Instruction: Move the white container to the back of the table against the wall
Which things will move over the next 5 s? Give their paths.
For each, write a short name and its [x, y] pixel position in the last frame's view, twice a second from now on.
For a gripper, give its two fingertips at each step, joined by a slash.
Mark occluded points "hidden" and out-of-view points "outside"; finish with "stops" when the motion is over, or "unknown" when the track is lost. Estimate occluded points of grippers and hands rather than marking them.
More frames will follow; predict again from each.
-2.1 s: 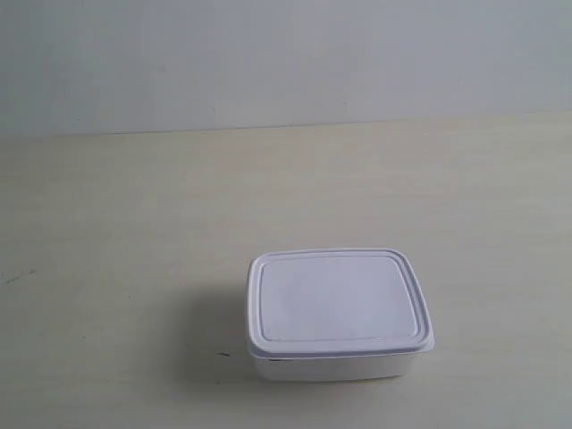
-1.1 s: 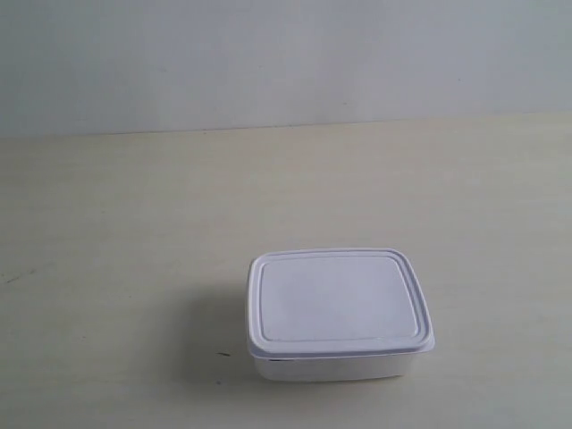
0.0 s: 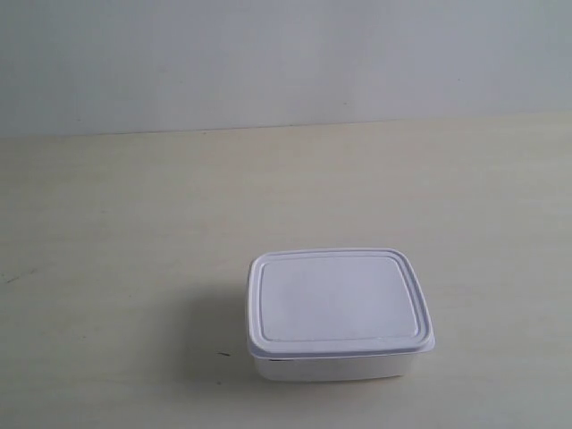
white lidded container: [339, 313] [339, 313] [339, 313] [339, 313] [339, 313] [338, 306] [338, 289] [321, 274] [309, 263] [303, 251] [299, 243]
robot's left gripper: outside [96, 328]/[97, 327] [172, 371]/[173, 370] [261, 402]/[263, 401] [287, 387]/[288, 387] [287, 380]/[288, 379] [294, 349]/[295, 349] [263, 312]/[264, 312] [282, 303]/[283, 302] [294, 297]/[295, 296] [285, 290]/[286, 289]
robot's right gripper: outside [495, 362]/[497, 362] [470, 396]/[471, 396] [451, 386]/[452, 385] [427, 375]/[429, 375] [422, 368]/[423, 368] [404, 346]/[406, 346] [399, 341]/[401, 341] [356, 312]/[358, 313] [345, 298]/[346, 298] [356, 283]/[357, 283]

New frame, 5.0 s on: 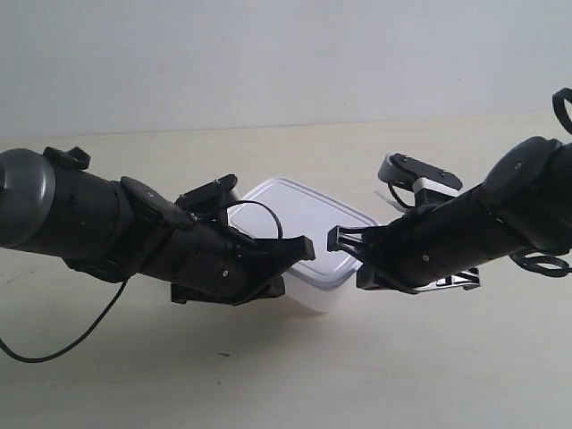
white lidded container: [299, 243] [285, 230] [270, 214] [267, 208] [269, 202] [272, 196] [271, 195] [271, 193] [277, 187] [278, 182] [279, 172]
robot's left gripper: [285, 290]/[286, 289] [292, 298]/[293, 298] [284, 286]/[285, 285] [277, 256]/[278, 256] [289, 246]/[290, 245] [302, 226]/[303, 226] [253, 247]/[254, 247] [216, 230]/[217, 230] [232, 232]/[233, 232] [238, 220]/[239, 220] [250, 207]/[251, 207]
robot's right gripper: [356, 283]/[357, 283] [343, 253]/[344, 253] [328, 226]/[329, 226] [323, 203]/[324, 203] [345, 198]/[346, 198] [362, 189]/[363, 190] [301, 224]/[302, 224] [298, 229]/[299, 229] [299, 226]/[300, 227] [300, 212]/[301, 212] [311, 195]/[312, 195]

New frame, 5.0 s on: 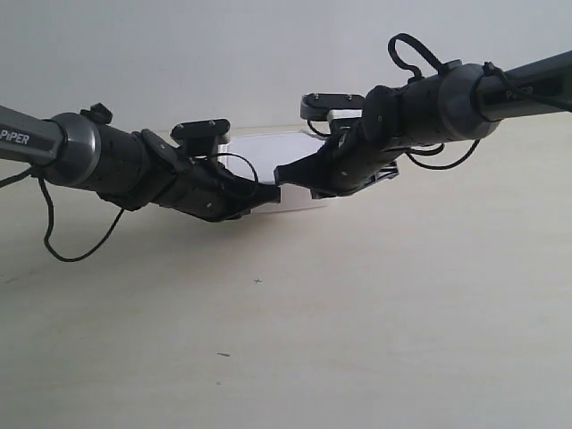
white lidded container: [279, 172] [280, 166] [282, 160] [283, 153] [284, 148] [285, 147] [285, 145] [286, 140] [287, 135] [287, 132] [286, 130]
robot's left gripper: [250, 207]/[251, 207] [251, 193]/[252, 193] [238, 196]/[239, 196] [249, 179]/[249, 179] [258, 178]/[258, 178] [251, 179]/[251, 179] [264, 177]/[264, 178] [267, 167]/[267, 168] [260, 163]/[260, 163] [263, 162]/[264, 163] [258, 147]/[259, 148]
robot's right gripper: [311, 195]/[312, 195] [314, 202]/[315, 202] [313, 202]/[314, 201] [319, 184]/[320, 183] [319, 183]/[320, 182] [326, 185]/[327, 184] [324, 184]/[325, 184] [320, 178]/[321, 177] [323, 161]/[324, 160] stops

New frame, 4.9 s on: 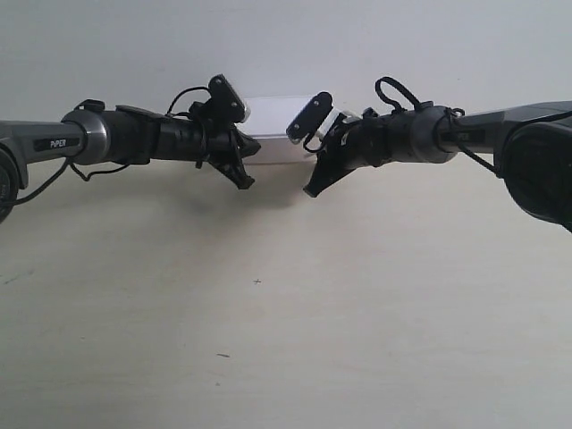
robot's left gripper: [259, 147]/[259, 148] [259, 150]/[260, 150] [258, 154]/[259, 155] [249, 158]/[250, 158] [201, 176]/[202, 177] [185, 180]/[185, 181] [141, 172]/[143, 172] [53, 179]/[54, 179] outside [6, 321]/[7, 321] [11, 330]/[12, 330]
robot's right gripper: [321, 160]/[321, 160] [322, 162]/[322, 161] [321, 162]/[322, 161] [321, 162]/[322, 161] [325, 161]/[326, 160] [322, 139]/[323, 138] [333, 44]/[334, 44] outside outside outside [540, 217]/[541, 218]

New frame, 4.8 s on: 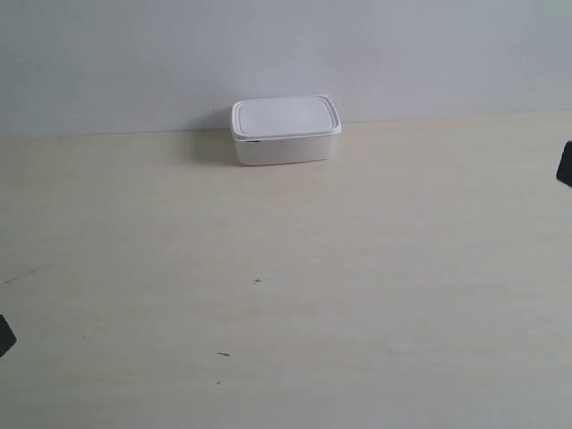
robot's left gripper: [9, 326]/[10, 326] [14, 337]/[15, 337] [24, 349]/[25, 350] [22, 357]/[23, 358] [20, 364]/[21, 365] [24, 368]/[25, 369] [7, 354]/[8, 355] outside outside stops
robot's right gripper: [556, 173]/[557, 174] [527, 261]/[529, 261] [527, 311]/[529, 311] [540, 311]/[541, 311] [528, 322]/[530, 322] [527, 326]/[528, 326] [529, 323]/[530, 323] outside outside outside outside

